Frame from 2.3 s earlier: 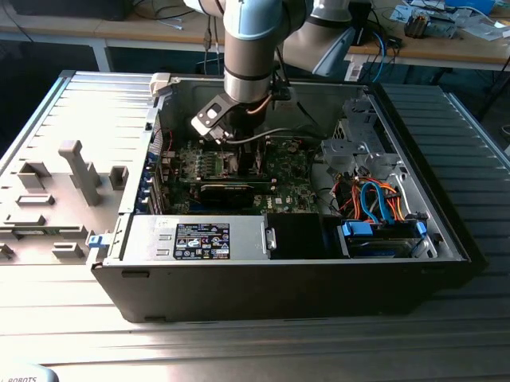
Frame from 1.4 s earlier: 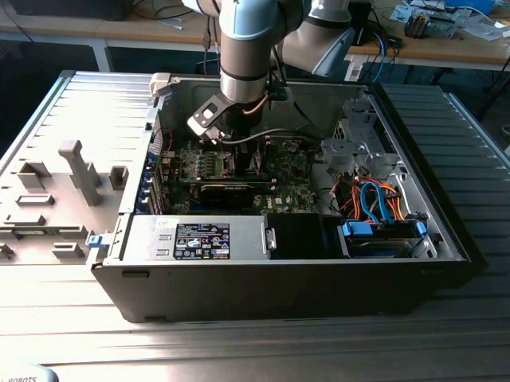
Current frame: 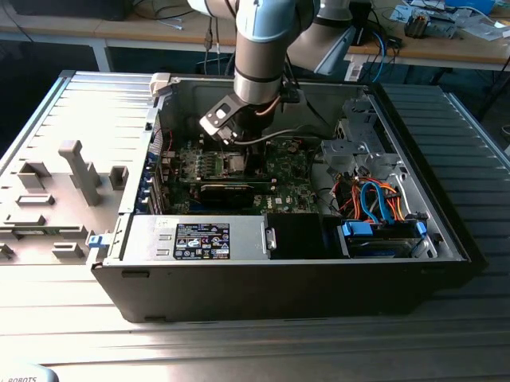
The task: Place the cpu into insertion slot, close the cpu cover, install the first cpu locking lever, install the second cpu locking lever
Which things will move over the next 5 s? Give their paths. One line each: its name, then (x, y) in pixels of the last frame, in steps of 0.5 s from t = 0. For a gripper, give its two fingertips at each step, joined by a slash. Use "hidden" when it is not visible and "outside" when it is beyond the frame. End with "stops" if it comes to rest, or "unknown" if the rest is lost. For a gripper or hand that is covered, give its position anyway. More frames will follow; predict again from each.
gripper: (249, 174)/(246, 156) (249, 175)/(247, 157) (242, 172)/(241, 154) (242, 172)/(241, 153) (244, 169)/(243, 151) (249, 168)/(247, 150) (257, 168)/(255, 149) (258, 168)/(256, 149) (251, 168)/(249, 149) (247, 168)/(246, 150) (247, 169)/(245, 151)

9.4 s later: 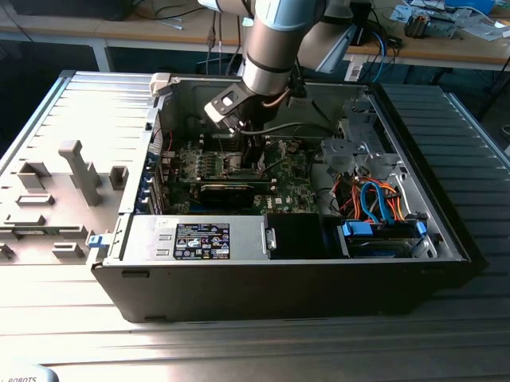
gripper: (245, 168)/(243, 150) (244, 161)/(243, 149) (244, 150)/(244, 149) (244, 153)/(244, 153) (244, 157)/(244, 157) (247, 158)/(247, 158) (253, 158)/(253, 158) (253, 158)/(253, 158) (254, 158)/(254, 158) (255, 158)/(255, 158) (258, 158)/(258, 158)

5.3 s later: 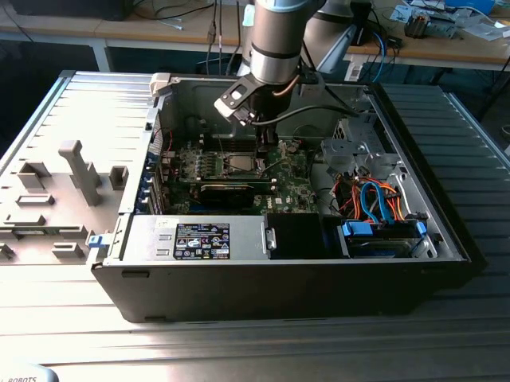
metal CPU socket cover: (272, 156) (272, 156) (272, 156) (272, 156) (272, 156) (272, 156) (272, 156) (272, 156) (271, 155) (268, 154) (261, 152)
gripper: (261, 158)/(261, 157) (265, 155)/(265, 155) (270, 153)/(270, 153) (275, 152)/(275, 151) (280, 149)/(280, 149) (287, 148)/(287, 148) (292, 146)/(291, 146) (294, 146)/(294, 145) (293, 148)/(293, 148) (283, 149)/(283, 148) (273, 149)/(273, 148)

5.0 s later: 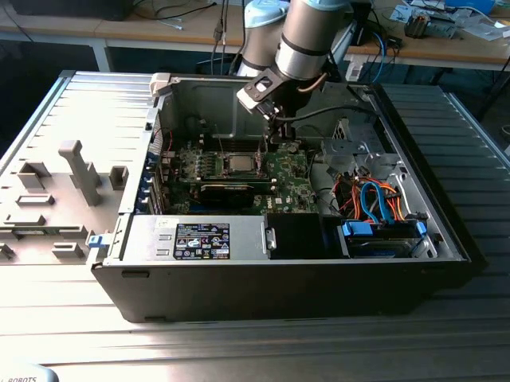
metal CPU socket cover: (261, 152) (257, 152) (252, 153) (248, 154) (244, 157) stops
gripper: (273, 149)/(273, 148) (265, 149)/(265, 149) (256, 151)/(256, 150) (247, 154)/(247, 153) (241, 157)/(241, 156) (232, 161)/(232, 161) (232, 163)/(232, 163) (232, 164)/(232, 164) (233, 163)/(233, 163) (238, 160)/(238, 160) (241, 156)/(241, 156)

